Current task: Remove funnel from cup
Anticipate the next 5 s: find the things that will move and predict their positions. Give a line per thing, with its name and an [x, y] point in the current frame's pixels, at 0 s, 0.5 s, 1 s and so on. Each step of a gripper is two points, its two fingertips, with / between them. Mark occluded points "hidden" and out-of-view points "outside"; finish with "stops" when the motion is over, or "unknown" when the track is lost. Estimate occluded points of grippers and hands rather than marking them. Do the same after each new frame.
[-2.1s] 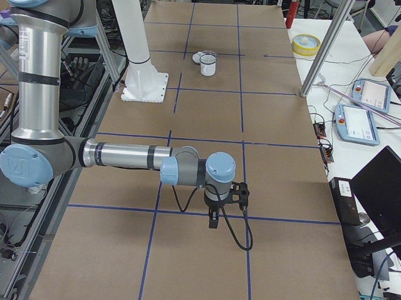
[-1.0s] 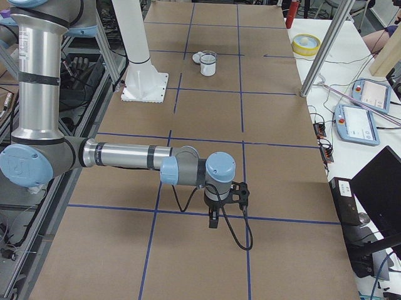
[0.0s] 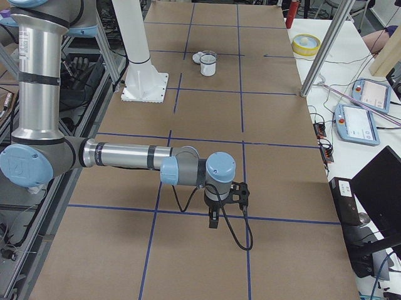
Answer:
clear glass funnel: [209, 58] [209, 58] [209, 58] [209, 58] [209, 58] [209, 58] [208, 57] [213, 52] [222, 44] [240, 46] [258, 51]
robot's left gripper: outside/[229, 2] [227, 15]/[233, 17] [225, 31]/[233, 34] [217, 43]/[226, 48] [212, 53]/[221, 59] [209, 59]/[217, 65] [211, 62]/[213, 63] [212, 57]/[212, 57] [225, 45]/[226, 46] [249, 45]/[250, 45] [263, 47]/[263, 46]

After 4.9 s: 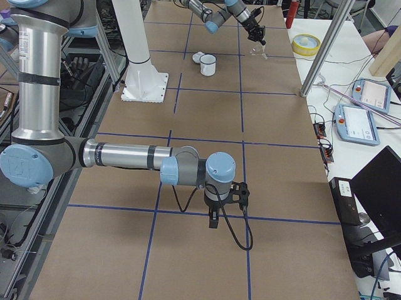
clear glass funnel: [258, 51] [256, 55] [254, 59] [252, 64] stops
robot's left gripper: [262, 47]/[263, 46] [262, 50]/[262, 49] [257, 56]/[257, 56] [254, 60]/[254, 60] [254, 61]/[254, 60] [248, 62]/[255, 58] [234, 57]/[242, 56] [221, 46]/[228, 49] [209, 45]/[216, 50] [199, 51]/[206, 57] [196, 53]/[203, 59]

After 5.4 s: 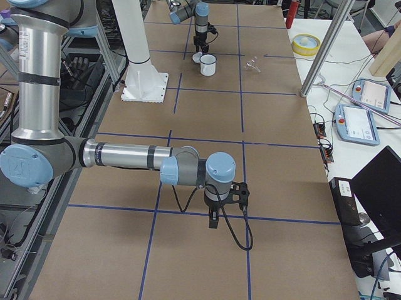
white lid with knob: [200, 58] [200, 58] [200, 58] [200, 58] [200, 58] [201, 56] [201, 46] [203, 44] [207, 50] [208, 53] [209, 55]
robot's left gripper: [196, 54]/[202, 59] [194, 53]/[199, 57] [195, 53]/[200, 57] [197, 54]/[201, 57] [198, 54]/[201, 58] [198, 54]/[201, 56] [198, 42]/[200, 44] [202, 40]/[205, 42] [205, 48]/[208, 50] [206, 51]/[209, 53] [206, 52]/[209, 54]

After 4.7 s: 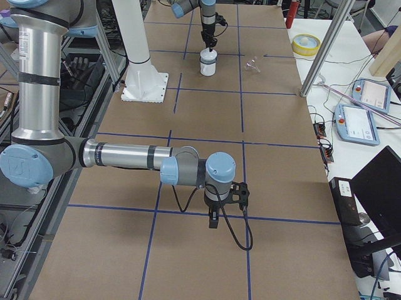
robot's left gripper: [206, 51]/[209, 53] [207, 53]/[209, 55] [207, 54]/[210, 56] [207, 54]/[210, 56] [207, 54]/[210, 56] [207, 54]/[210, 56] [207, 54]/[210, 56] [205, 53]/[209, 57] [205, 49]/[212, 56] [222, 31]/[226, 37] [232, 4]/[232, 11]

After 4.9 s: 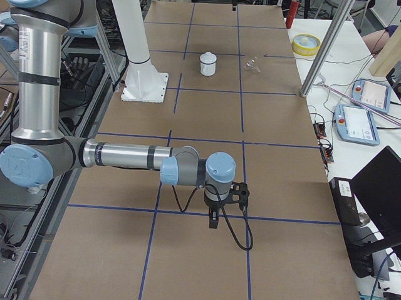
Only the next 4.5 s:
robot's left gripper: [231, 7]/[232, 13] outside stops

